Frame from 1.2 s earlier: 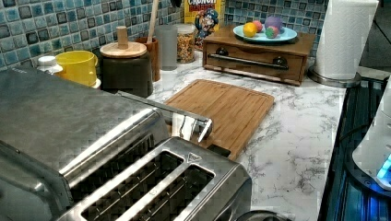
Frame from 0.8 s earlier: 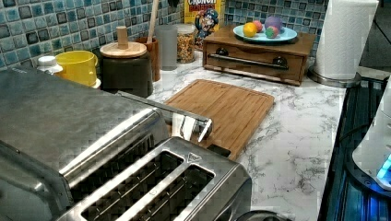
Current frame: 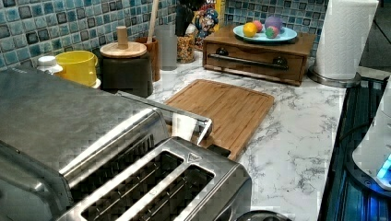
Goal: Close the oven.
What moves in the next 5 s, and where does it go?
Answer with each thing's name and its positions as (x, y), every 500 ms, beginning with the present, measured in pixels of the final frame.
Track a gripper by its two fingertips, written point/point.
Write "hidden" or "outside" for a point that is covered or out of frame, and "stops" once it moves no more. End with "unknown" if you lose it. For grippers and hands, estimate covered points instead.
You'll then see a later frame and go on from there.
toaster oven door with metal handle: (155, 122) (155, 122) (155, 122) (155, 122) (155, 122) (155, 122) (154, 119) (152, 116) (146, 110) (128, 105) (110, 109)
black robot gripper: (178, 35)/(182, 37) (194, 69)/(198, 70) (182, 94)/(187, 96) (172, 117)/(177, 119) (175, 121)/(181, 123) (176, 122)/(181, 123) (171, 118)/(177, 120) (166, 113)/(171, 115) (155, 104)/(160, 106) (127, 97)/(134, 99) (109, 101)/(116, 103)

